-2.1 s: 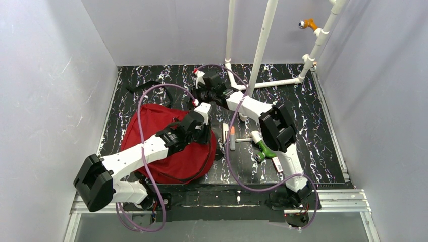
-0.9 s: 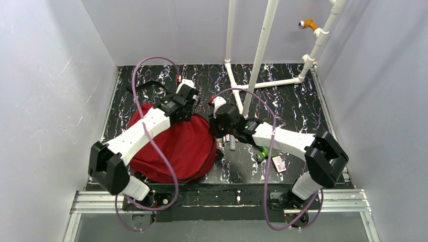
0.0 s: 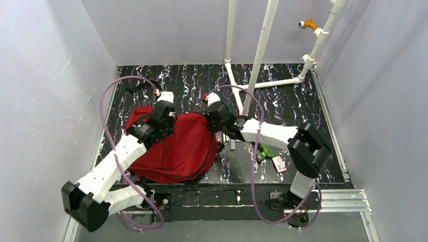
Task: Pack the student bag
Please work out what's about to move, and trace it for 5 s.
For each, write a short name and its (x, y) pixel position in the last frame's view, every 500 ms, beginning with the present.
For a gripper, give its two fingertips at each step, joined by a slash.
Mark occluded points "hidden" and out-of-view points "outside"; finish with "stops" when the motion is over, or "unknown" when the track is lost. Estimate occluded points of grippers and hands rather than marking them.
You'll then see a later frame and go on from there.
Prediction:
red backpack: (171, 145) (181, 145) stops
white and black stapler: (225, 132) (231, 128) (231, 126) (231, 126) (231, 126) (231, 126) (231, 126) hidden hidden hidden (231, 126)
left gripper: (174, 130)/(172, 125) (185, 137)/(184, 119) (178, 125)/(176, 109) (177, 124)/(175, 118) (174, 130)/(173, 125) (174, 133)/(173, 128) (174, 138)/(172, 134) (172, 137)/(168, 128) (169, 133)/(162, 115) stops
right gripper: (211, 130)/(209, 125) (204, 114)/(202, 109) (201, 120)/(196, 107) (191, 146)/(186, 135) (188, 143)/(185, 137) (184, 135)/(182, 130) (182, 135)/(180, 129) (182, 133)/(180, 127) (179, 134)/(177, 128) (176, 137)/(174, 132) (175, 139)/(172, 134)

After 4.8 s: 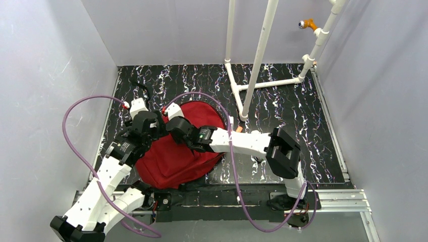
left gripper: (168, 134)/(161, 118) (169, 134)/(161, 117) (169, 135)/(161, 117) (170, 135)/(163, 117) (171, 119)/(166, 106) (171, 120)/(170, 116) stops
right gripper: (175, 139)/(172, 134) (176, 140)/(173, 134) (179, 139)/(176, 134) (177, 131)/(175, 125) (182, 135)/(180, 130) (181, 135)/(178, 130) (178, 136)/(176, 130) (177, 140)/(175, 130) (175, 143)/(174, 131) (176, 140)/(175, 131) (177, 140)/(176, 131)

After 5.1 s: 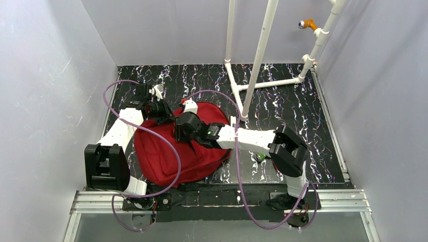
red backpack: (181, 144) (181, 144) (180, 143) (179, 139) stops
left gripper: (172, 120)/(172, 116) (172, 120)/(172, 116) (172, 119)/(172, 115) (170, 112)/(171, 109) (167, 112)/(173, 105) (179, 127)/(181, 113) (185, 135)/(185, 123) (182, 137)/(182, 132) (175, 140)/(175, 135) (178, 139)/(178, 133) (179, 135)/(179, 129)
right gripper: (177, 140)/(176, 132) (180, 140)/(178, 134) (185, 142)/(183, 137) (198, 154)/(197, 148) (196, 159)/(193, 147) (195, 143)/(195, 136) (193, 138)/(194, 132) (189, 138)/(190, 132) (186, 135)/(186, 129) (188, 135)/(187, 129) (190, 135)/(189, 129)

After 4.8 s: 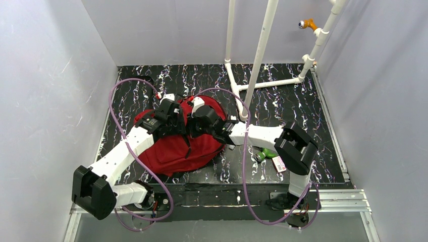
grey highlighter with orange cap: (237, 138) (237, 138) (237, 138) (237, 138) hidden hidden hidden hidden (179, 132) hidden hidden
left gripper: (184, 134)/(183, 128) (170, 136)/(170, 132) stops
right gripper: (189, 136)/(188, 130) (192, 134)/(191, 129) (210, 135)/(210, 120) (230, 143)/(228, 131) (229, 141)/(224, 129) (231, 141)/(227, 132) (210, 137)/(208, 129) (189, 134)/(189, 127) (179, 132)/(180, 125) (180, 133)/(182, 121) (181, 133)/(184, 118)

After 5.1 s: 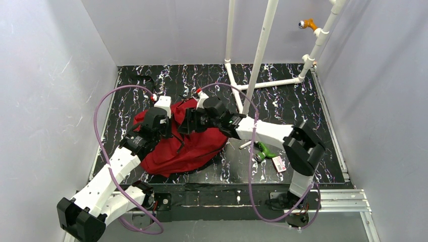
white and black stapler: hidden hidden hidden hidden hidden hidden (233, 127) hidden hidden (218, 121) (186, 128)
right gripper: (181, 133)/(184, 117) (220, 135)/(220, 119) (229, 134)/(225, 121) (229, 133)/(226, 120) (230, 134)/(226, 121) (229, 134)/(226, 122) (232, 133)/(230, 123) (231, 134)/(229, 123) (231, 136)/(229, 126) (223, 130)/(222, 121) (188, 132)/(189, 124)

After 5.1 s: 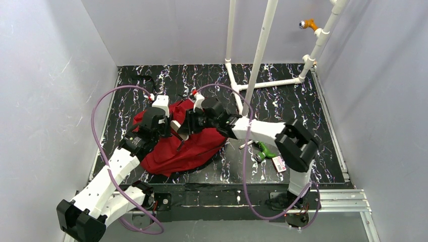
thin white marker with orange tip: (249, 142) (249, 142) (249, 142) (249, 142) hidden hidden hidden hidden (237, 143) (230, 139) (223, 135)
green and white plastic faucet: (263, 148) (263, 148) (263, 148) (263, 148) (263, 148) (263, 147) (260, 143) (258, 139) stops
right gripper: (181, 134)/(182, 125) (178, 131)/(180, 120) (189, 132)/(190, 113) (228, 138)/(226, 121) (232, 139)/(227, 122) (236, 139)/(228, 124) (236, 141)/(231, 129) (237, 143)/(234, 135) (234, 143)/(234, 137) (229, 141)/(229, 135) (224, 138)/(224, 133)

